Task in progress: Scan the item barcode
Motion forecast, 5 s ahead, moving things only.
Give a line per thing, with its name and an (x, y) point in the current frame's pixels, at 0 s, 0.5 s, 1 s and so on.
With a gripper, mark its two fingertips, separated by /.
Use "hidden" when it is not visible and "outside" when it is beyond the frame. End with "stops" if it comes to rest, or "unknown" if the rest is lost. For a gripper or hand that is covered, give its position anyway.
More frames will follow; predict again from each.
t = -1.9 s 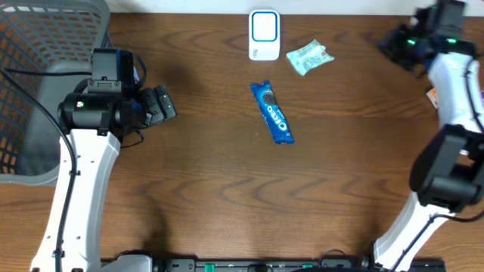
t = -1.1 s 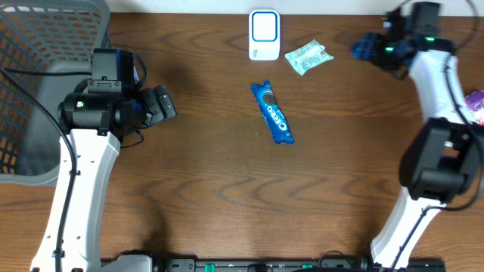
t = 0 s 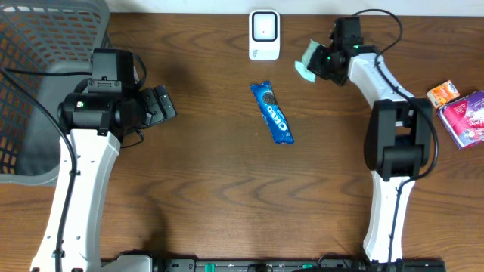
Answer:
mint green packet: (312, 61) (390, 75) (424, 95) (427, 110) stops
blue Oreo pack: (272, 113) (272, 113) (272, 113) (272, 113) (272, 113) (272, 113) (273, 112) (267, 113) (270, 105) (276, 94) (293, 113)
right gripper: (312, 70)/(316, 54) (381, 79)/(387, 68) (418, 90)/(425, 85) (412, 91)/(426, 92) (353, 83)/(380, 84) (285, 97)/(313, 91) (266, 114)/(283, 107) (264, 115)/(273, 110) (267, 102)/(272, 98) (274, 86)/(274, 82) (287, 112)/(296, 110)

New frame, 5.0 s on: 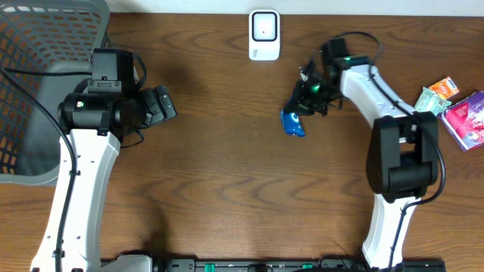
blue Oreo pack: (293, 113) (292, 115) (291, 117) (288, 99) (279, 55) (265, 35) (266, 41) (320, 41) (386, 65) (408, 83) (410, 86)
right gripper: (287, 112)/(296, 110) (283, 108)/(301, 109) (281, 106)/(303, 110) (283, 92)/(293, 93) (276, 51)/(284, 52) (261, 31)/(270, 33) (263, 35)/(272, 37) (318, 31)/(327, 34) (388, 47)/(396, 51) (408, 57)/(427, 66) (402, 52)/(438, 69)

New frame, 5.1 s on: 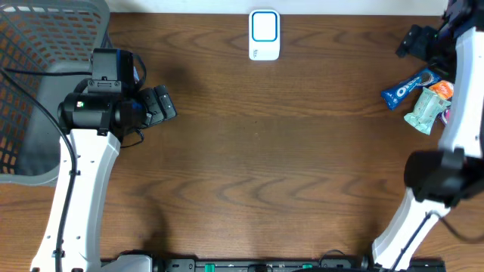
right gripper: (401, 51)/(440, 70) (381, 86)/(430, 95) (372, 144)/(426, 149) (369, 159)/(423, 165) (367, 155)/(422, 162) (361, 151)/(414, 157) (351, 153)/(402, 152) (342, 156)/(390, 148) (343, 156)/(389, 148) (351, 154)/(396, 152) (355, 152)/(401, 154)

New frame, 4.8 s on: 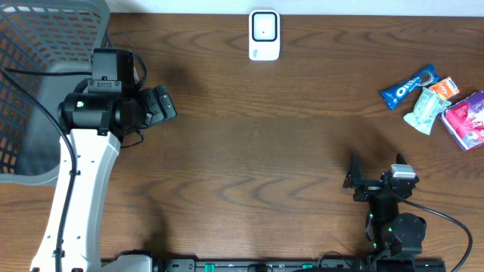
left gripper: (169, 101)/(113, 119) (169, 101)/(113, 119) (169, 101)/(113, 119) (169, 101)/(113, 119) (169, 101)/(113, 119) (169, 101)/(113, 119) (169, 101)/(113, 119) (169, 101)/(113, 119) (174, 113)/(120, 127) (182, 135)/(132, 141) (190, 157)/(144, 155)

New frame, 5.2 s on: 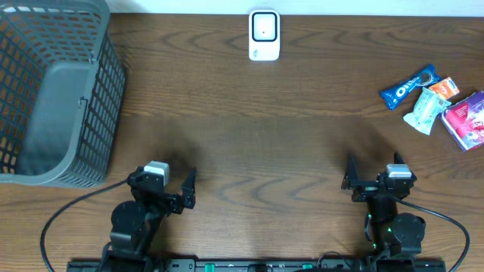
left gripper: (194, 168)/(150, 162) (182, 162)/(138, 159) (169, 156)/(126, 156) (160, 152)/(117, 155) stops

